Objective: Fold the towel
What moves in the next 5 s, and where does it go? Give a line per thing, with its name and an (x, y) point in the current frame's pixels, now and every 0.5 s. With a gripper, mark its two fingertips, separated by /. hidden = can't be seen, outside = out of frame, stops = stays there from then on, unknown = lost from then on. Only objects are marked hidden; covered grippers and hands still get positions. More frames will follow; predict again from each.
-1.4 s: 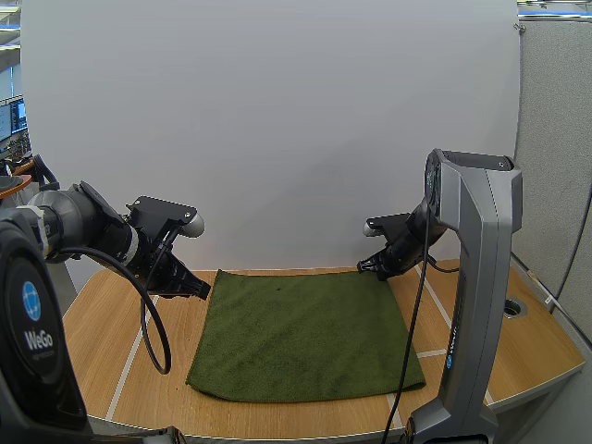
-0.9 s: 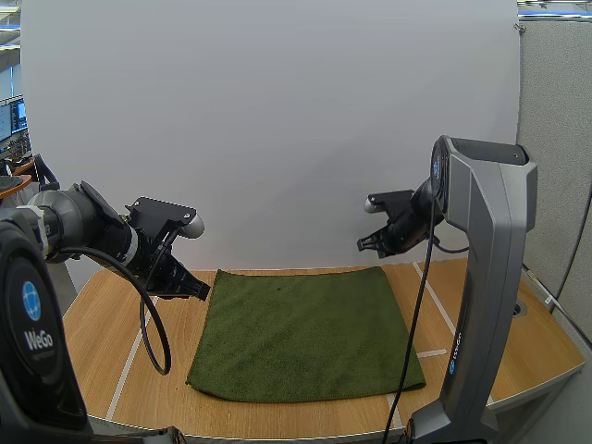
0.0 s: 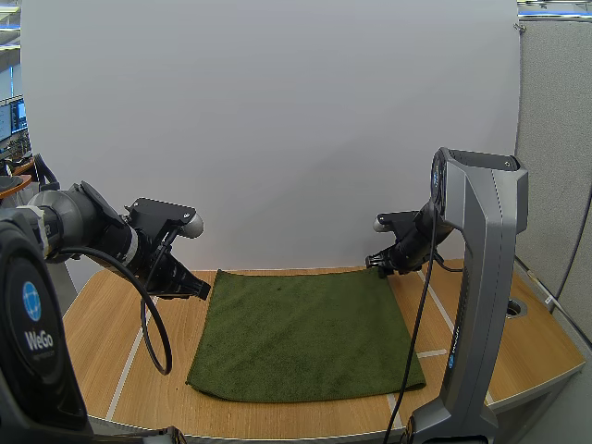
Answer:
green towel: (304, 335) (304, 335) (304, 334) (304, 334) (302, 335) (299, 336) (290, 336) (277, 335) (266, 333) (260, 332) (255, 331)
left gripper: (200, 296)/(196, 294) (200, 297)/(197, 295) (201, 297)/(197, 295) (202, 298)/(198, 296) (193, 284)/(190, 282) (185, 271)/(182, 269) (180, 263)/(176, 261) (176, 268)/(172, 266) (172, 272)/(168, 270) stops
right gripper: (381, 277)/(389, 274) (380, 273)/(387, 271) (380, 269)/(385, 268) (379, 265)/(383, 265) (350, 270)/(354, 269) (322, 275)/(325, 274) (290, 277)/(294, 276) (265, 274)/(268, 273) (243, 267)/(246, 266) (228, 264)/(232, 263) (213, 264)/(217, 263)

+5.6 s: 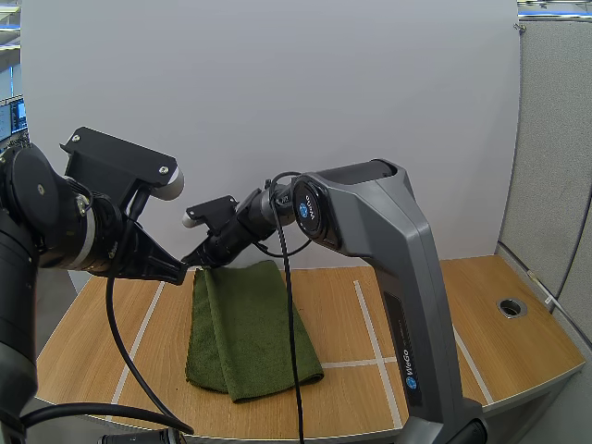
green towel: (249, 331) (241, 327) (241, 329) (241, 329) (241, 329) (241, 329) (241, 329) (244, 330) (259, 332) (319, 338) (323, 339)
left gripper: (171, 279)/(167, 277) (172, 281)/(168, 279) (174, 287)/(170, 285) (174, 286)/(171, 284) (175, 286)/(171, 284) (175, 287)/(171, 285) (175, 287)/(171, 285) (176, 286)/(173, 284) (179, 284)/(176, 282) (188, 278)/(184, 277) (203, 300)/(199, 298)
right gripper: (204, 270)/(207, 269) (199, 266)/(203, 265) (195, 274)/(199, 273) (190, 270)/(203, 268) (179, 265)/(199, 259) (214, 290)/(225, 286) (263, 328)/(269, 326) (272, 337)/(277, 335) (284, 340)/(289, 338) (345, 346)/(350, 344) (340, 324)/(345, 322)

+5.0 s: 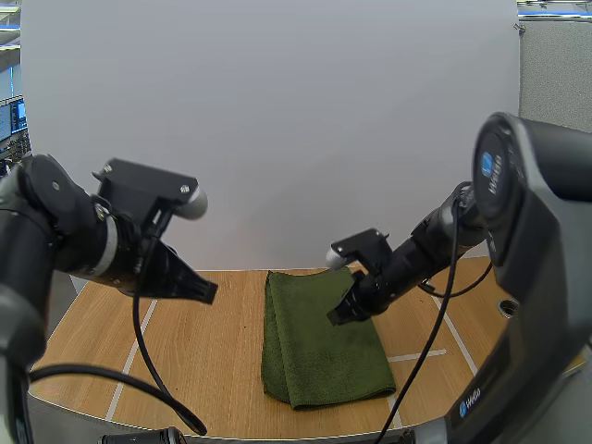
left gripper: (203, 300)/(199, 298) (221, 334)/(213, 331) (252, 363)/(240, 357) (276, 383)/(259, 374) (289, 387)/(267, 377) (298, 393)/(274, 383) (300, 398)/(276, 388) (296, 397)/(283, 391) (288, 390)/(282, 388) (278, 380)/(274, 378) (264, 375)/(259, 374)
right gripper: (340, 324)/(345, 322) (339, 297)/(344, 295) (338, 294)/(343, 292) (337, 292)/(342, 290) (336, 291)/(341, 289) (336, 290)/(340, 288) stops

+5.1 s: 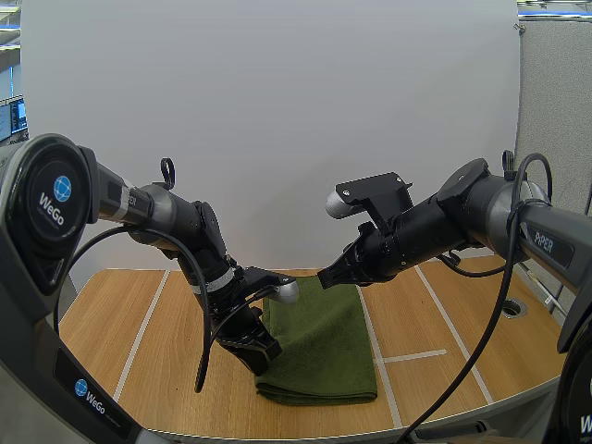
left gripper: (261, 375)/(256, 373) (264, 376)/(259, 374) (278, 381)/(257, 370) (274, 304)/(251, 293) (272, 321)/(262, 315) (278, 317)/(271, 314) (281, 315)/(273, 312) stops
right gripper: (334, 286)/(339, 284) (334, 286)/(339, 284) (336, 290)/(340, 288) (351, 315)/(355, 314) (352, 343)/(357, 341) (359, 350)/(364, 348) (361, 376)/(365, 375) (364, 383)/(369, 381) (367, 388)/(372, 386) stops

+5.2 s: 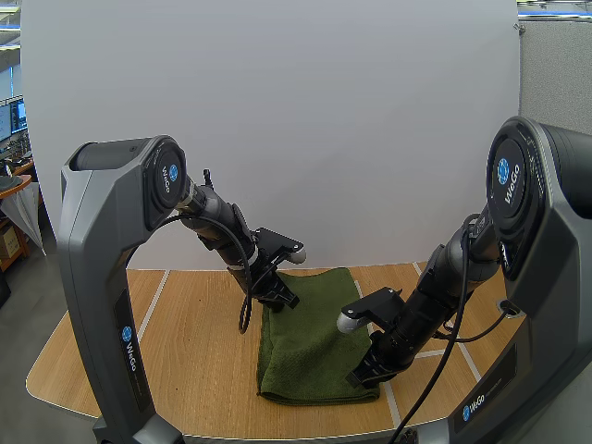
left gripper: (278, 312)/(272, 308) (275, 305)/(271, 304) (268, 292)/(265, 290) (267, 292)/(262, 290) (278, 278)/(261, 271) (275, 329)/(258, 320) (268, 329)/(259, 322) (269, 294)/(263, 290) (274, 274)/(269, 271) stops
right gripper: (367, 388)/(372, 386) (367, 388)/(372, 386) (367, 388)/(372, 386) (366, 387)/(370, 385) (359, 384)/(364, 382) (353, 321)/(358, 319) (354, 303)/(359, 302) (354, 289)/(359, 287) (358, 280)/(365, 278) (362, 277)/(374, 275) (360, 270)/(372, 268)

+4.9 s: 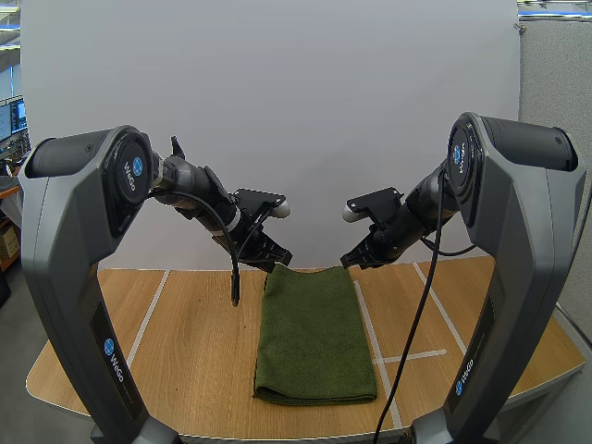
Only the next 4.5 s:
left gripper: (276, 273)/(269, 270) (276, 275)/(268, 272) (276, 281)/(269, 278) (274, 291)/(268, 288) (276, 288)/(265, 283) (282, 302)/(261, 291) (289, 322)/(267, 315) (287, 308)/(265, 300) stops
right gripper: (361, 269)/(374, 267) (355, 271)/(368, 269) (350, 278)/(360, 274) (347, 286)/(354, 283) (345, 272)/(355, 269) (345, 263)/(362, 260) (342, 271)/(359, 268) (338, 278)/(354, 273) (340, 279)/(351, 276) (365, 274)/(369, 272)

